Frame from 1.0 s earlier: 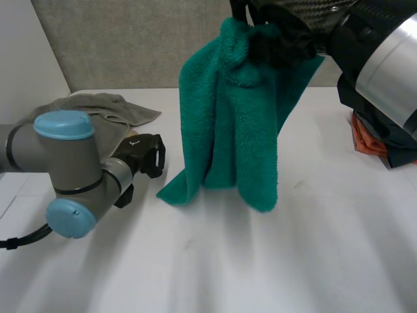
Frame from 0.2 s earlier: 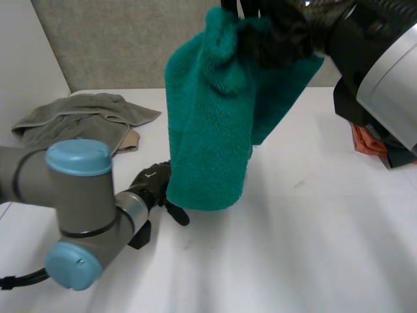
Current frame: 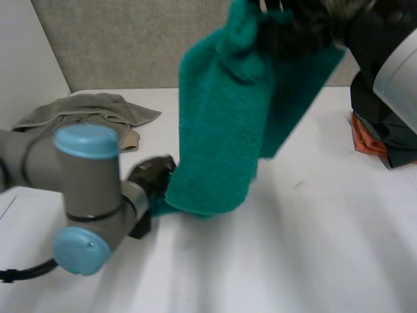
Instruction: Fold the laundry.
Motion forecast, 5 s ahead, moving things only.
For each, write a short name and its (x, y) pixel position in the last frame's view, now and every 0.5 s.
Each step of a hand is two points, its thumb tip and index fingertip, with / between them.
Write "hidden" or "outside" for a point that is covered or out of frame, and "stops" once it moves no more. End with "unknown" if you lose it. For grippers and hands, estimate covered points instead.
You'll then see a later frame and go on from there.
green towel: (241, 109) (201, 207) (235, 215) (222, 100) (220, 107) (231, 184) (233, 182) (241, 176) (244, 198) (232, 174) (220, 151)
left five-fingered robot hand: (163, 203)/(175, 187) (114, 163)/(121, 145) (129, 170)/(137, 151) (90, 27)/(95, 21) (106, 99)/(113, 82) (127, 195)/(136, 178) (125, 194)/(134, 176) (116, 190)/(126, 174) (120, 197)/(129, 182) (115, 191)/(124, 176) (109, 185)/(118, 170)
right five-fingered robot hand: (259, 37)/(251, 9) (303, 230)/(273, 209) (281, 186)/(246, 137) (307, 49)/(297, 27) (312, 108)/(296, 81) (300, 190)/(275, 160) (298, 173)/(277, 161) (359, 180)/(339, 165) (370, 185)/(353, 168) (357, 173)/(344, 157) (343, 161)/(336, 145)

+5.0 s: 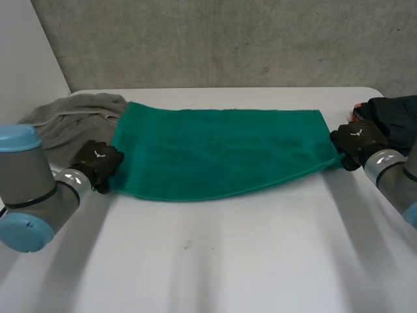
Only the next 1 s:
left five-fingered robot hand: (109, 185)/(118, 170) (113, 192)/(122, 177) (112, 190)/(121, 174)
right five-fingered robot hand: (343, 161)/(336, 145) (347, 167)/(339, 151) (346, 174)/(338, 158)

